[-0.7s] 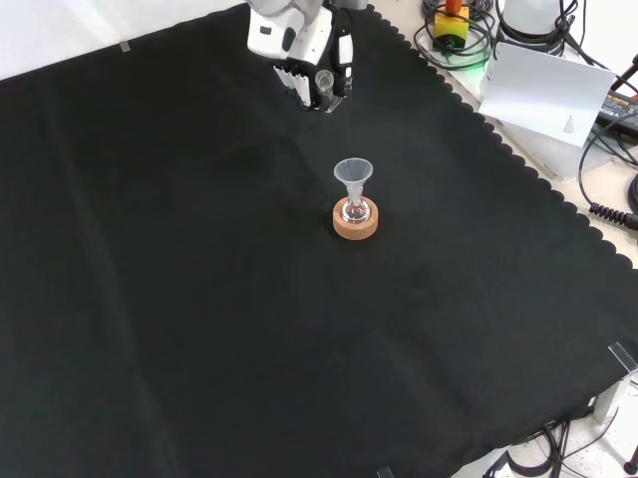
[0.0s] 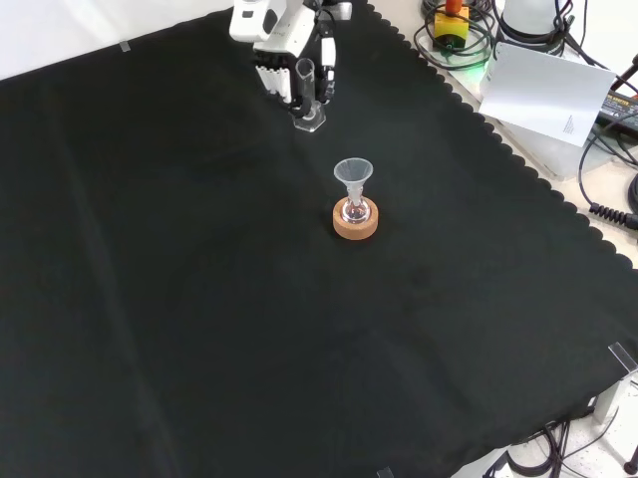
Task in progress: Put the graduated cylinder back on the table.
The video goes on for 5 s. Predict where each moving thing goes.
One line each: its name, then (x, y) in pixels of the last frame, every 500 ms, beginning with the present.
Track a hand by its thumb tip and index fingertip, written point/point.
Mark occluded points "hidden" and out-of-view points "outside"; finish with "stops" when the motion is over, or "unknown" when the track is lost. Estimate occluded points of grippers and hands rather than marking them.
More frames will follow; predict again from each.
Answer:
clear graduated cylinder: (308, 97) (289, 117) (270, 137) (262, 156) (261, 169) (258, 176) (257, 182) (257, 186) stops
five-fingered robot hand: (326, 101)/(300, 115) (306, 122)/(280, 133) (287, 143)/(259, 152) (279, 162)/(252, 171) (277, 175)/(251, 182) (274, 183)/(248, 190) (273, 189)/(247, 196) (272, 192)/(247, 199) (273, 195)/(247, 202) (273, 195)/(246, 201) (270, 192)/(239, 201)

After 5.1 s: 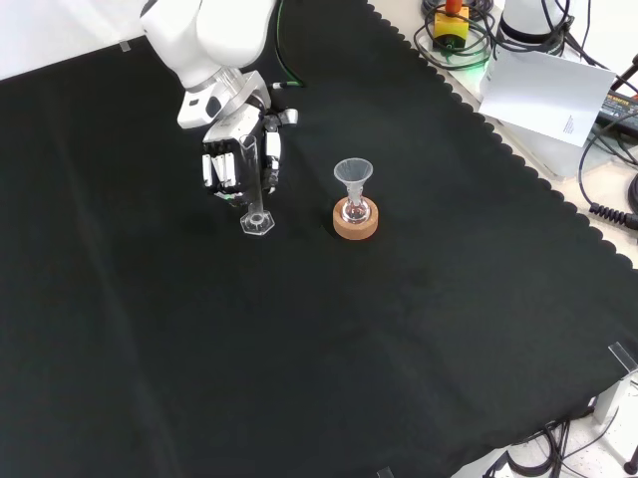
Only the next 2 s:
five-fingered robot hand: (269, 191)/(237, 201) (273, 186)/(225, 200) (274, 168)/(206, 186) (277, 122)/(203, 131) (279, 77)/(199, 76)

